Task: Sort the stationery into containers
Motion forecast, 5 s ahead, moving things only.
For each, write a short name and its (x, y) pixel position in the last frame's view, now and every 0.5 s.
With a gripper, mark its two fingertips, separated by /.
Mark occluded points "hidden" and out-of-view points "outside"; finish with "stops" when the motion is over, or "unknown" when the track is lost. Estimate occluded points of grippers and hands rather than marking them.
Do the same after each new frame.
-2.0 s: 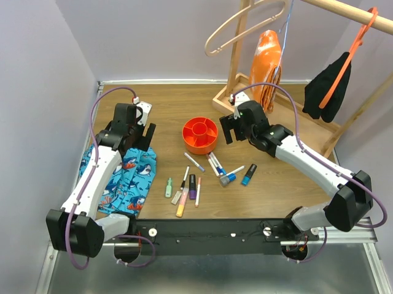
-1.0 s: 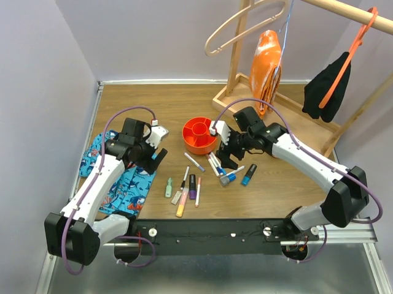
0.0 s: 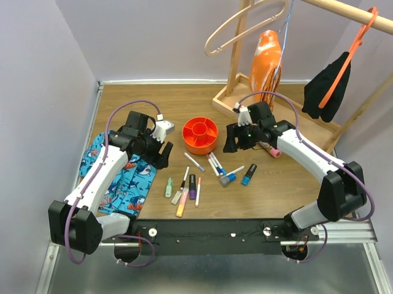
blue and grey glue stick: (228, 179) (228, 179) (228, 179) (228, 179) (227, 182) (227, 183) (229, 185) (230, 181) (225, 154) (218, 127) (213, 123)
robot's left gripper: (155, 156)/(168, 165) (163, 164)/(174, 168) (161, 159)/(173, 165) (160, 155)/(172, 161) (159, 155)/(172, 162) (159, 155)/(172, 162) (158, 156)/(172, 162) (157, 156)/(170, 163) (155, 154)/(169, 161) (151, 150)/(165, 158) (146, 151)/(161, 157)
robot's right gripper: (223, 151)/(235, 147) (228, 152)/(237, 152) (232, 159)/(242, 163) (228, 171)/(237, 176) (223, 175)/(233, 180) (223, 173)/(232, 177) (226, 179)/(233, 182) (228, 179)/(234, 180) (220, 150)/(225, 149) (216, 117)/(221, 115) (209, 114)/(214, 112)

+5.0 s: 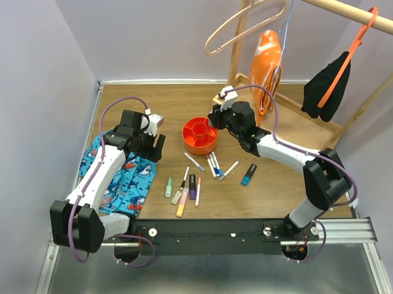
blue and grey glue stick: (212, 123) (211, 126) (214, 132) hidden (214, 132) (214, 132) hidden hidden (214, 132) stops
white marker with grey cap: (228, 171) (228, 171) (228, 171) (228, 171) (228, 171) hidden (230, 170) (203, 140) (189, 107) (193, 107) (196, 115)
robot's right gripper: (209, 114)/(214, 112) (208, 118)/(213, 116) (208, 121)/(218, 116) (223, 161)/(226, 148) (230, 173)/(226, 162) (226, 178)/(223, 173) (224, 172)/(224, 172) (196, 137)/(196, 137) (185, 102)/(185, 102) (189, 102)/(189, 102) (193, 112)/(194, 110)

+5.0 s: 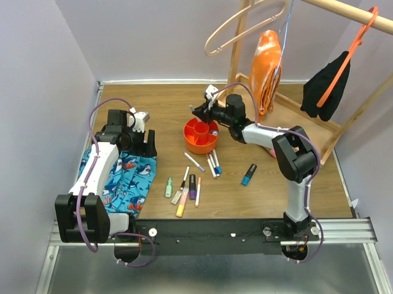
white marker with grey cap: (196, 115) (194, 124) stops
white marker with peach cap: (198, 192) (198, 192) (198, 192) (198, 192) (198, 192) (200, 191) (201, 188) (206, 188) (204, 175) (197, 117) (192, 103)
robot's right gripper: (193, 112)/(194, 110) (192, 114)/(195, 108) (191, 170)/(191, 166) (197, 182)/(200, 178) (195, 183)/(200, 180) (196, 183)/(201, 181) (197, 185)/(201, 182) (196, 178)/(196, 178) (195, 173)/(195, 173) (194, 99)/(194, 99) (189, 95)/(189, 95)

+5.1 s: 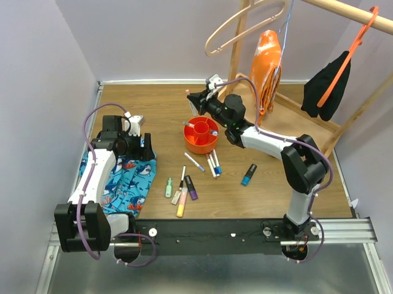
white marker with peach cap: (192, 103) (194, 113) hidden hidden hidden hidden hidden hidden hidden hidden hidden
white marker with black cap: (182, 178) (182, 178) (182, 178) (182, 178) (182, 178) hidden hidden hidden (189, 178) (186, 140) (184, 96)
black highlighter with purple cap: (191, 187) (191, 187) (191, 187) (191, 187) (191, 187) (191, 187) (191, 187) (191, 187) (196, 189) (202, 192) (202, 192)
robot's left gripper: (139, 154)/(154, 156) (139, 154)/(154, 156) (139, 151)/(154, 153) (138, 151)/(153, 153) (134, 149)/(150, 152) (130, 149)/(147, 151) (130, 150)/(146, 152) stops
robot's right gripper: (189, 95)/(189, 95) (190, 104)/(191, 103) (189, 112)/(194, 107) (176, 164)/(177, 158) (183, 180)/(179, 174) (181, 188)/(177, 184) (179, 186)/(175, 183) (183, 188)/(178, 184) (182, 187)/(181, 186) (164, 163)/(164, 163) (178, 85)/(178, 85)

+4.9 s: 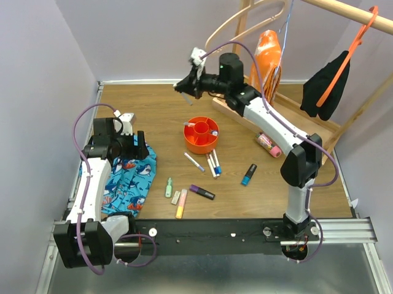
white marker with black cap: (183, 94) (187, 102) (190, 113) (192, 121) (192, 108) (189, 109) (189, 118) (192, 120) (192, 119) (192, 119) hidden
robot's left gripper: (132, 151)/(148, 152) (133, 151)/(149, 152) (133, 152)/(149, 153) (133, 153)/(148, 153) (134, 152)/(149, 152) (134, 152)/(150, 152) (134, 152)/(149, 152) (133, 149)/(149, 149) (140, 148)/(153, 153) (182, 164)/(182, 178) (196, 159)/(191, 171)
robot's right gripper: (174, 88)/(174, 88) (180, 94)/(180, 94) (183, 109)/(183, 109) (185, 114)/(185, 114) (185, 100)/(185, 100) (181, 102)/(181, 102) (181, 106)/(182, 102) (186, 117)/(188, 112) (194, 172)/(195, 169) (218, 144)/(219, 143) (230, 143)/(237, 140)

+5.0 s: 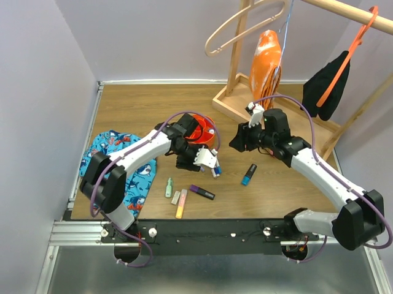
white marker with lavender cap: (195, 162) (194, 163) (192, 164) (202, 151) (196, 116) (199, 103) (201, 104) (202, 109) (203, 113) (203, 116) (203, 118)
robot's left gripper: (196, 159)/(191, 171) (199, 163)/(196, 169) (198, 167)/(197, 169) (207, 158)/(207, 158) (198, 108)/(198, 108) (204, 97)/(204, 97) (202, 102)/(202, 102) (198, 112)/(201, 115) (198, 100)/(202, 106) (201, 90)/(206, 97) (206, 100)/(211, 107)
robot's right gripper: (230, 143)/(237, 140) (232, 143)/(239, 139) (234, 143)/(240, 140) (236, 139)/(241, 135) (232, 132)/(237, 129) (229, 125)/(234, 122) (228, 124)/(233, 121) (228, 124)/(233, 121) (228, 125)/(233, 121) (227, 126)/(232, 123) (228, 129)/(233, 126)

